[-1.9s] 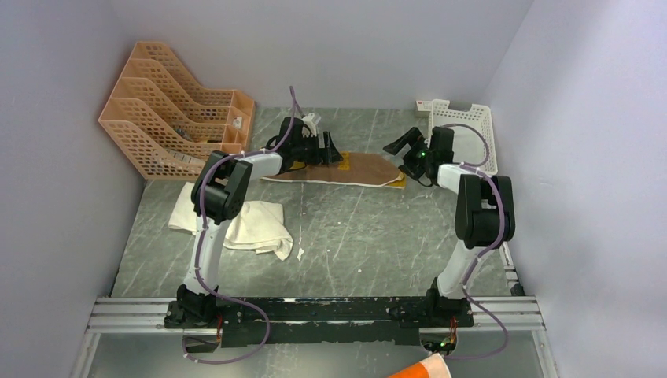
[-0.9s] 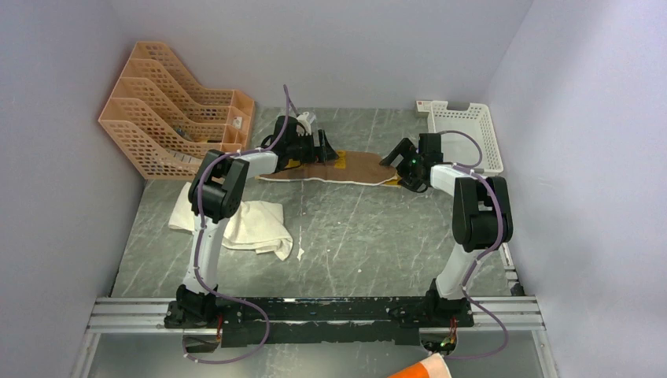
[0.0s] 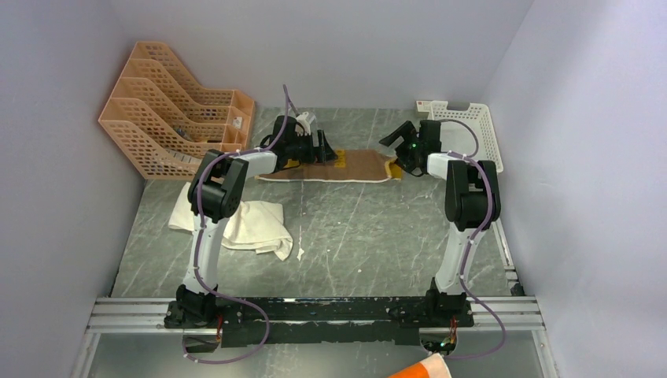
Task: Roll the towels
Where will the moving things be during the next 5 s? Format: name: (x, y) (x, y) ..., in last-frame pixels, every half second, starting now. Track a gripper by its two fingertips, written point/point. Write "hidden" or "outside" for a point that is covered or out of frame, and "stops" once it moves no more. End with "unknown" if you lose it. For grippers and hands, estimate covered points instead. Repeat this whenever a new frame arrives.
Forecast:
brown and yellow towel: (330, 165) (330, 165) (330, 165) (330, 164) (329, 164) (331, 164) (338, 164) (347, 164) stops
robot's left gripper: (319, 156)/(336, 156) (319, 157)/(336, 157) (319, 157)/(336, 157) (319, 157)/(336, 157) (315, 156)/(332, 155) (264, 123)/(287, 121) (250, 158)/(272, 155) (261, 158)/(276, 155) (271, 167)/(284, 163) (279, 166)/(281, 165) (273, 154)/(274, 154)
robot's right gripper: (381, 141)/(394, 159) (397, 125)/(405, 145) (387, 123)/(402, 134) (361, 150)/(375, 160) (378, 143)/(392, 154) (340, 144)/(361, 147) (354, 166)/(375, 169) (374, 162)/(395, 167) (373, 165)/(394, 170) (372, 166)/(393, 171) (376, 152)/(398, 157)

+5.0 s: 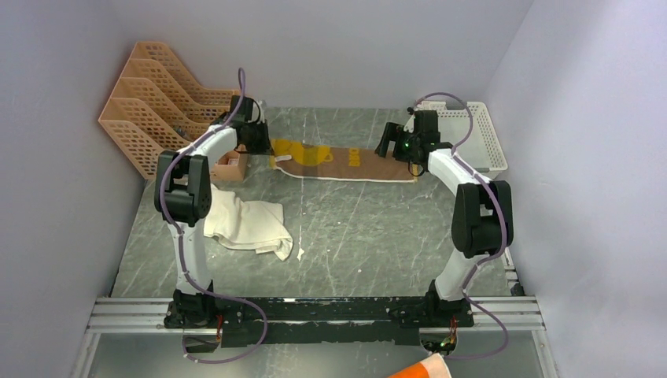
brown and yellow towel: (344, 163) (309, 161) (320, 163) (328, 163) (335, 164) stops
robot's left gripper: (272, 152)/(273, 152) (236, 140)/(237, 140) (286, 137)/(287, 138) (336, 152)/(337, 152) (364, 157)/(364, 157) (357, 161)/(371, 158) (291, 118)/(306, 115) (289, 155)/(303, 154) (299, 156)/(310, 154) (303, 159)/(312, 156) (307, 170)/(307, 169)
robot's right gripper: (376, 151)/(398, 156) (378, 150)/(400, 155) (377, 151)/(400, 156) (378, 153)/(401, 158) (382, 153)/(405, 159) (383, 152)/(406, 158) (365, 154)/(382, 156) (350, 155)/(364, 157) (361, 156)/(377, 160) (362, 164)/(379, 168) (361, 168)/(366, 169)

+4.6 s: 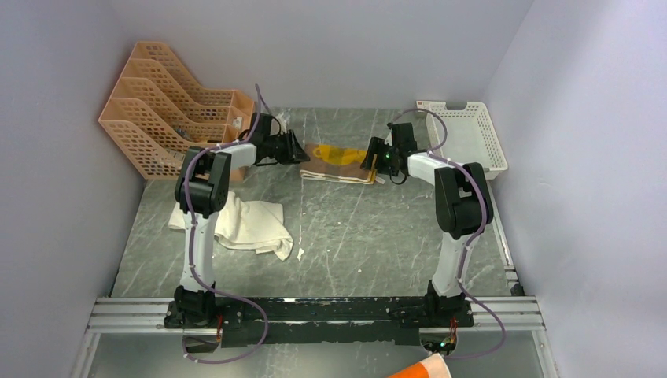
brown and yellow towel: (338, 164) (337, 168) (338, 169) (333, 170) (333, 170) (332, 171) (321, 178) (318, 182) (322, 176) (315, 185) (317, 182)
robot's left gripper: (305, 161)/(311, 159) (305, 177)/(306, 177) (324, 197)/(328, 191) (286, 178)/(301, 159) (253, 186)/(270, 170) (255, 189)/(271, 175) (253, 189)/(267, 175) (252, 189)/(266, 174) (253, 190)/(267, 175) (260, 191)/(273, 178) (270, 190)/(283, 180)
robot's right gripper: (362, 166)/(376, 170) (361, 166)/(363, 167) (340, 147)/(348, 144) (361, 140)/(384, 129) (307, 199)/(322, 180) (309, 200)/(319, 189) (304, 198)/(304, 198) (300, 185)/(300, 185) (305, 175)/(305, 175) (292, 194)/(292, 194) (300, 188)/(300, 188)

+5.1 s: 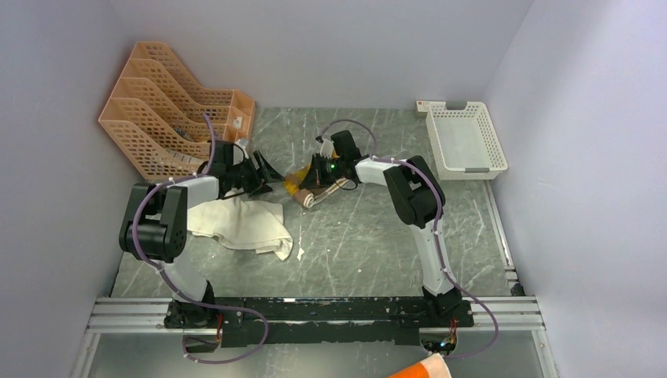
robot's left gripper: (271, 190)/(284, 179) (281, 193)/(292, 186) (288, 187)/(293, 184) (290, 185)/(294, 183) (291, 184)/(294, 183) (285, 182)/(295, 177) (276, 171)/(294, 160) (294, 182)/(310, 173) (306, 173)/(311, 171) stops
robot's right gripper: (300, 188)/(300, 188) (300, 189)/(300, 189) (298, 188)/(301, 188) (305, 190)/(320, 181) (297, 203)/(311, 191) (305, 198)/(305, 198) (312, 192)/(312, 192) (314, 195)/(314, 195) (312, 190)/(318, 191) (300, 190)/(323, 178) (297, 191)/(310, 183)

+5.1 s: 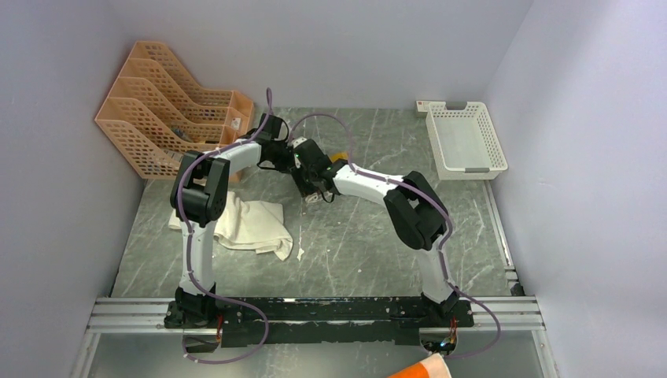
robot's left gripper: (304, 172)/(306, 172) (283, 165)/(303, 158) (286, 179)/(305, 171) (297, 179)/(314, 172) (305, 174)/(313, 171) (304, 169)/(312, 168) (304, 169)/(313, 168) (305, 169)/(313, 167) (281, 165)/(302, 157) (285, 173)/(304, 164) (295, 175)/(313, 169)
robot's right gripper: (300, 189)/(307, 186) (308, 188)/(308, 188) (314, 182)/(314, 182) (309, 188)/(309, 188) (307, 186)/(312, 191) (291, 181)/(313, 174) (296, 195)/(316, 184) (306, 187)/(310, 185) (312, 188)/(314, 188) (313, 196)/(314, 197) (311, 198)/(311, 199)

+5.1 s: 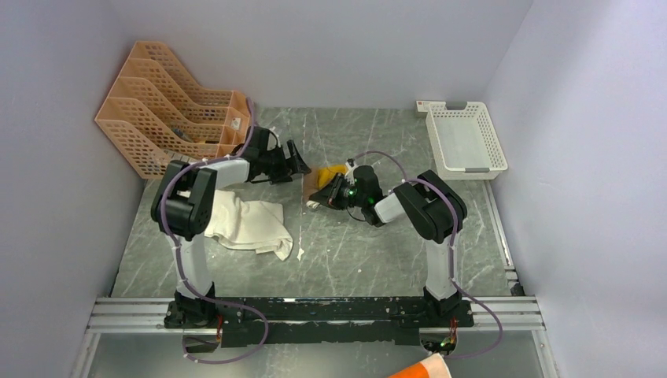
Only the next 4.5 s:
robot's left gripper: (291, 178)/(309, 170) (294, 180)/(309, 171) (299, 182)/(313, 177) (304, 176)/(320, 174) (307, 173)/(323, 172) (307, 173)/(323, 172) (305, 172)/(321, 168) (270, 158)/(287, 149) (293, 187)/(308, 182) (302, 184)/(303, 184)
robot's right gripper: (311, 199)/(312, 199) (311, 199)/(312, 200) (311, 199)/(312, 200) (302, 184)/(323, 184) (296, 194)/(316, 188) (290, 186)/(303, 184) (303, 187)/(303, 187) (310, 186)/(310, 186) (304, 193)/(304, 193) (299, 187)/(306, 192)

